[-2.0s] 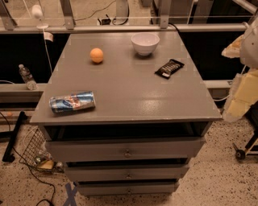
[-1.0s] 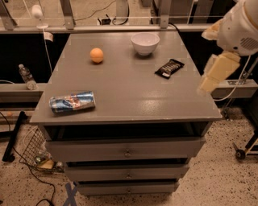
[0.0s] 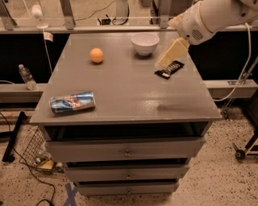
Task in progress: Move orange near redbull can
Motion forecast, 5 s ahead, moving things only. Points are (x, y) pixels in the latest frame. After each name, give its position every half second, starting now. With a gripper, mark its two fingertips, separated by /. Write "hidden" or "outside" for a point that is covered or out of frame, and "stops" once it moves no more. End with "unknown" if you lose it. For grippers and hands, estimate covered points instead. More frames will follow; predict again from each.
robot gripper: (168, 24)/(158, 67) (157, 23)/(148, 66) (135, 16)/(130, 60) (118, 18)/(117, 59) (108, 22)/(107, 61) (104, 26)/(101, 62) (104, 30)/(97, 63) (102, 33)/(94, 64) (101, 35)/(91, 67) (100, 38)/(91, 69) (97, 46)/(92, 68)

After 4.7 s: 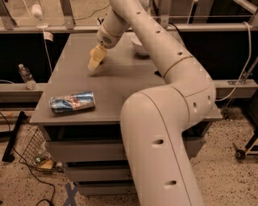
orange fruit: (97, 56) (94, 58) (97, 55) (104, 51) (109, 54) (108, 60) (101, 66) (94, 72) (87, 80) (82, 84) (79, 86)
robot gripper: (100, 39)/(92, 70) (95, 49)/(92, 67) (97, 49)/(97, 63) (102, 45)/(105, 59) (105, 48)/(112, 62) (103, 53)/(113, 68) (95, 60)/(107, 73) (87, 67)/(101, 79) (79, 75)/(95, 86) (73, 80)/(92, 89) (70, 85)/(89, 90)

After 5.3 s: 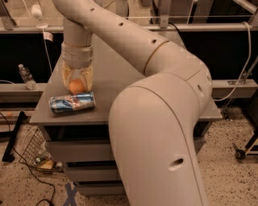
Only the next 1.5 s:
orange fruit: (77, 86) (76, 86) (72, 85) (72, 84)
robot gripper: (68, 88)/(88, 91) (67, 87)/(87, 91) (63, 85)/(83, 90) (52, 79)/(94, 91)

